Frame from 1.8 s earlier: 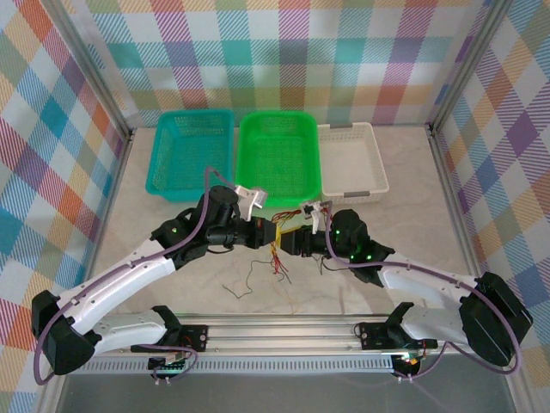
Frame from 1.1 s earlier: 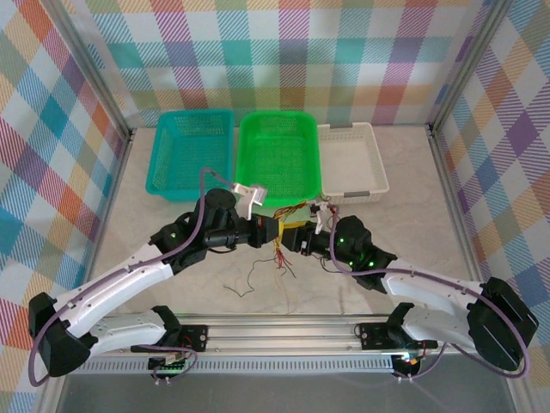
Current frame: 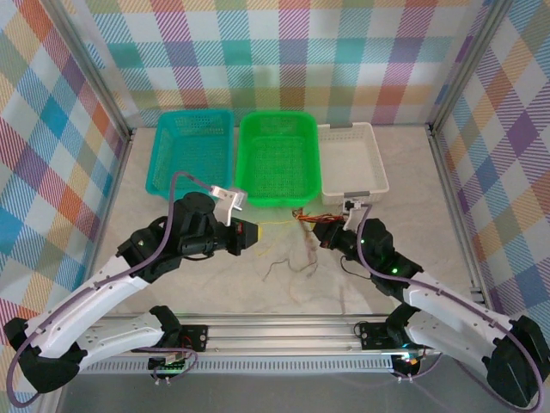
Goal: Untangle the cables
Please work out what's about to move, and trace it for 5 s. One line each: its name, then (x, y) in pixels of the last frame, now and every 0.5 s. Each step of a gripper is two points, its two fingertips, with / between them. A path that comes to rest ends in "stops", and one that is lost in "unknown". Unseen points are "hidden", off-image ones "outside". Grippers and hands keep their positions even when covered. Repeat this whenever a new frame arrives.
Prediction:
black cable: (311, 238) (311, 237) (318, 242) (349, 245) (357, 179) (349, 139) (345, 133) (346, 160) (348, 177) stops
red cable: (315, 227) (266, 226) (222, 227) (213, 233) (231, 239) (238, 242) (239, 242) (240, 242) (240, 243) (245, 246) (245, 245)
red cable: (313, 225) (265, 225) (220, 226) (212, 232) (229, 237) (236, 239) (237, 239) (238, 240) (239, 241) (244, 243) (243, 242)
yellow cable: (276, 231) (242, 222) (211, 216) (201, 220) (219, 229) (227, 232) (228, 232) (228, 233) (229, 234) (234, 235) (235, 235)
black cable: (315, 234) (275, 229) (235, 229) (220, 246) (241, 261) (250, 267) (251, 267) (251, 267) (252, 268) stops
black cable: (314, 230) (265, 228) (221, 229) (213, 236) (228, 243) (234, 246) (234, 246) (235, 247) (236, 248) stops
red cable: (316, 227) (267, 227) (222, 229) (214, 236) (232, 243) (239, 245) (240, 245) (240, 246) (241, 247) (246, 249) (246, 248)
yellow cable: (309, 237) (264, 239) (221, 241) (213, 241) (229, 244) (235, 245) (236, 245) (237, 246) (238, 247) (243, 248) (244, 248)
robot's left gripper: (259, 228)/(259, 228) (224, 214)/(224, 214) (190, 206)/(190, 206) (199, 220)/(199, 220) (218, 223)/(218, 223) (220, 225)/(221, 225) (221, 226)/(221, 226) (222, 227)/(223, 227) (224, 228)/(224, 228) (231, 228)/(231, 228) (231, 228)/(232, 228)
robot's right gripper: (315, 219)/(315, 220) (346, 225)/(346, 226) (373, 245)/(374, 246) (383, 214)/(383, 215) (386, 134)/(386, 135) (370, 88)/(370, 88) (356, 87)/(357, 87) (351, 135)/(352, 136) (348, 142)/(360, 148) (282, 199)/(291, 199) (252, 250)/(259, 247)

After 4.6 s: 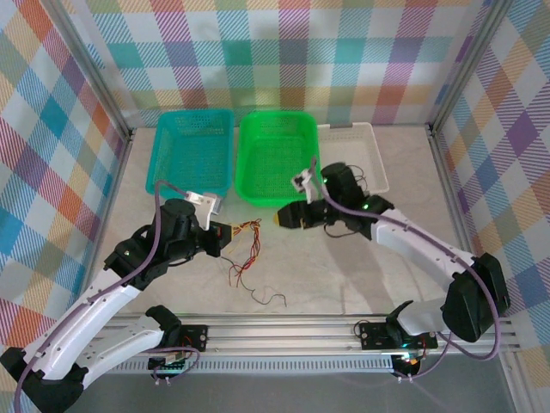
red cable: (247, 246) (245, 244) (247, 246) (246, 244) (246, 244) (251, 243) (267, 237) (316, 234) (350, 218) (321, 182) (300, 169)
red cable: (245, 244) (243, 242) (245, 244) (244, 241) (244, 242) (248, 241) (251, 237) (235, 232) (230, 234) (238, 240) (240, 242)
yellow cable: (235, 236) (235, 235) (237, 235) (237, 233) (237, 234) (239, 233) (236, 232) (217, 225) (212, 226) (220, 234) (222, 236)
black cable: (256, 270) (255, 270) (256, 270) (256, 269) (256, 270) (259, 269) (271, 259) (255, 246) (251, 248) (254, 250) (256, 251)
black cable: (242, 250) (240, 248) (242, 250) (242, 247) (242, 248) (245, 247) (254, 243) (238, 244) (232, 246) (239, 249) (241, 250)
red cable: (247, 250) (246, 248) (247, 250) (247, 247) (247, 248) (251, 247) (260, 240) (246, 236) (241, 237) (250, 242) (253, 244)
yellow cable: (244, 249) (243, 247) (245, 249) (245, 247) (245, 248) (249, 246) (253, 243) (231, 249) (218, 253) (222, 256) (224, 257)
robot's left gripper: (231, 228)/(231, 228) (231, 228)/(232, 228) (232, 228)/(232, 229) (232, 228)/(232, 229) (232, 228)/(232, 229) (232, 229)/(232, 229) (228, 229)/(229, 229) (207, 222)/(207, 222) (198, 225)/(198, 225) (214, 229)/(214, 229) (218, 230)/(218, 230)
robot's right gripper: (275, 219)/(284, 218) (252, 250)/(260, 247) (258, 243)/(268, 239) (258, 245)/(261, 244) (257, 245)/(264, 242) (260, 242)/(261, 241) (294, 228)/(295, 228) (356, 232)/(356, 233) (385, 222)/(385, 222) (351, 172)/(352, 172) (309, 129)/(310, 129)

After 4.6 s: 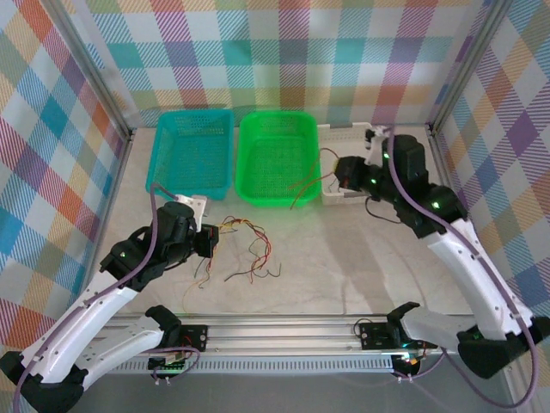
red cable: (313, 174) (297, 168) (280, 163) (275, 165) (281, 173) stops
red cable: (240, 242) (240, 242) (240, 243) (241, 244) (242, 244) (242, 244) (240, 247) (240, 249) (235, 239) (230, 229) (208, 220)
yellow cable: (222, 236) (222, 236) (223, 237) (224, 238) (224, 238) (224, 238) (224, 238) (226, 239) (217, 234) (207, 228) (193, 221)
black cable: (255, 250) (256, 252) (256, 253) (256, 254) (256, 255) (256, 255) (259, 262) (260, 262) (276, 253) (293, 243) (333, 237)
black cable: (241, 250) (241, 250) (241, 250) (242, 251) (242, 251) (242, 251) (240, 253) (241, 255) (266, 248) (290, 242) (329, 230)
red cable: (253, 243) (253, 244) (253, 245) (254, 246) (254, 247) (254, 247) (252, 251) (254, 254) (275, 247) (296, 240) (339, 226)
yellow cable: (223, 256) (224, 257) (224, 257) (225, 258) (225, 258) (225, 258) (225, 259) (226, 260) (252, 249) (278, 237) (321, 226)
robot's left gripper: (215, 230)/(216, 230) (218, 230)/(219, 230) (219, 231)/(219, 231) (219, 231)/(220, 231) (220, 232)/(220, 232) (220, 232)/(220, 232) (220, 232)/(220, 232) (221, 232)/(221, 232) (220, 232)/(220, 232) (197, 227)/(198, 227) (185, 223)/(185, 223)
robot's right gripper: (338, 163)/(338, 164) (300, 128)/(301, 128) (281, 137)/(281, 137) (283, 157)/(289, 158) (286, 156)/(299, 156) (259, 203)/(271, 200) (251, 229)/(260, 224) (252, 238)/(257, 235) (271, 223)/(271, 223) (320, 225)/(321, 225) (365, 220)/(366, 220)

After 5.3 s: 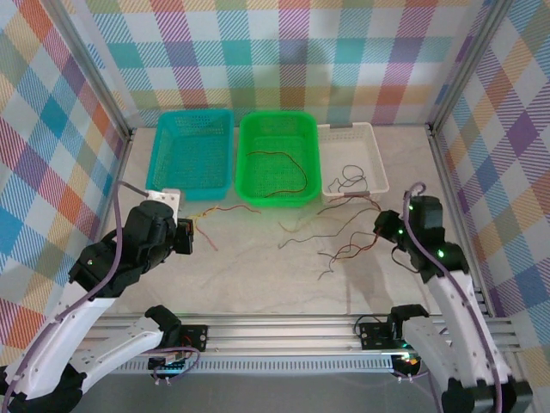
red cable: (215, 217) (239, 214) (251, 216) (265, 218) (269, 222) (273, 226) (280, 219) (283, 204) (285, 187) (286, 171) (277, 161)
yellow cable: (199, 220) (232, 221) (243, 223) (255, 225) (259, 229) (261, 237) (254, 236) (242, 231) (230, 229) (219, 226) (216, 224)
black cable: (345, 234) (317, 244) (308, 250) stops
black cable: (337, 227) (308, 239) (295, 250) (292, 254) stops
red cable: (355, 224) (320, 241) (300, 249) stops
yellow cable: (333, 223) (315, 233) (299, 239) stops
robot's left gripper: (188, 222)/(189, 222) (219, 219)/(219, 219) (234, 221)/(234, 221) (247, 223)/(247, 223) (255, 228)/(255, 228) (257, 235)/(257, 235) (254, 237)/(254, 237) (217, 231)/(217, 232) (198, 231)/(198, 231) (201, 234)/(202, 234) (205, 235)/(205, 235)
robot's right gripper: (379, 218)/(380, 218) (339, 229)/(339, 229) (315, 233)/(322, 235) (298, 221)/(309, 223) (285, 217)/(296, 220) (291, 212)/(300, 216) (300, 211)/(301, 211) (354, 198)/(354, 198) (371, 189)/(372, 189) (347, 148)/(347, 149) (314, 123)/(315, 123)

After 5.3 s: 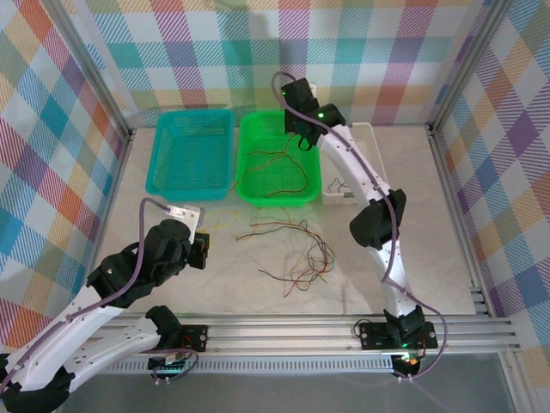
red cable: (267, 158) (269, 177) (273, 182) (276, 184) stops
yellow cable: (217, 223) (219, 222) (220, 222) (220, 222) (221, 222) (224, 220) (223, 208) (213, 182) (197, 162) (186, 157) (191, 168)
robot's left gripper: (206, 234)/(206, 234) (207, 234)/(208, 234) (208, 234)/(208, 234) (209, 234)/(209, 234) (209, 234)/(210, 234) (210, 234)/(210, 234) (208, 225)/(208, 225) (203, 196)/(203, 196) (183, 166)/(183, 166) (180, 152)/(180, 152) (189, 160)/(189, 160)
robot's right gripper: (302, 119)/(302, 119) (295, 147)/(296, 147) (289, 165)/(290, 165) (289, 171)/(293, 170) (287, 163)/(297, 160) (284, 148)/(300, 144) (295, 157)/(325, 152) (312, 195)/(344, 191) (311, 239)/(339, 236) (316, 263)/(343, 263) (315, 274)/(340, 274)

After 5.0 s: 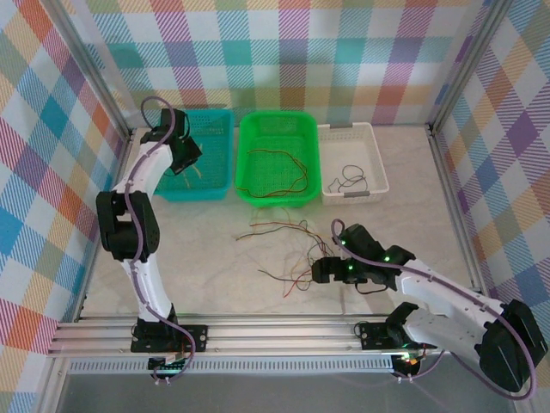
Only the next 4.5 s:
yellow cable: (191, 168) (197, 169) (203, 171) stops
black cable: (310, 253) (310, 253) (310, 253) (309, 252) (303, 248) (292, 243) (290, 242) (299, 238) (324, 224) (357, 213)
black cable: (292, 254) (292, 254) (292, 254) (290, 252) (281, 242) (275, 239) (276, 241) (280, 244) (275, 243) (258, 240)
red cable: (300, 251) (300, 251) (300, 251) (296, 250) (285, 243) (274, 239) (276, 240) (279, 239) (276, 236) (263, 231)
yellow cable: (297, 238) (297, 238) (297, 238) (295, 239) (286, 233) (278, 233) (278, 234) (285, 234) (281, 232) (266, 228)
robot's left gripper: (189, 160)/(189, 160) (188, 164)/(197, 158) (183, 154)/(198, 142) (197, 174)/(220, 163) (213, 234)/(234, 229) (256, 239)/(272, 241) (272, 253)/(281, 256) (278, 256)/(278, 256) (265, 258)/(266, 258) (233, 246)/(233, 246)
robot's right gripper: (315, 274)/(340, 274) (312, 274)/(332, 274) (310, 266)/(325, 266) (310, 262)/(314, 261) (300, 238)/(301, 238) (288, 234)/(288, 233) (284, 230)/(285, 229) (302, 222)/(303, 222) (365, 198)/(366, 198) (406, 191)/(407, 191)

